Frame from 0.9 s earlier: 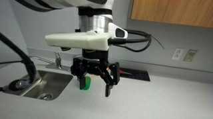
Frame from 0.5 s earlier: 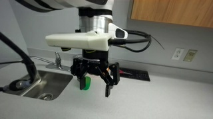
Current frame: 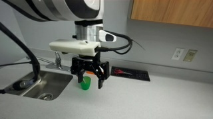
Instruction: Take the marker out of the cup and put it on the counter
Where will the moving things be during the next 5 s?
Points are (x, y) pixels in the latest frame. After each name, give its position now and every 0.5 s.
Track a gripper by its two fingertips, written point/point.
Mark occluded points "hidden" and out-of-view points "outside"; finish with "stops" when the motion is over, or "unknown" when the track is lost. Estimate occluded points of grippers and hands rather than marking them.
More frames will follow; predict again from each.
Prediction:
blue-capped marker: (84, 80) (84, 80) (84, 80) (84, 80) (84, 80) (84, 80) (84, 80) (84, 80) (85, 80) (84, 79) (86, 70)
black two-finger gripper: (80, 82)/(100, 88) (76, 80)/(93, 86) (73, 79)/(88, 84) (74, 77)/(86, 81) (74, 74)/(84, 78) (75, 74)/(84, 77) (75, 74)/(84, 77) (77, 74)/(85, 78) (82, 75)/(84, 77) (82, 74)/(84, 75) (84, 64)/(86, 65)

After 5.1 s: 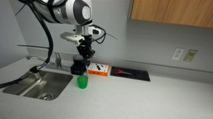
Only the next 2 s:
blue-capped marker: (87, 69) (95, 75) (94, 92) (99, 95) (101, 96)
black two-finger gripper: (85, 63)/(87, 63) (95, 69)/(97, 70) (96, 84)/(98, 85) (98, 81)/(102, 84) (97, 75)/(105, 80)

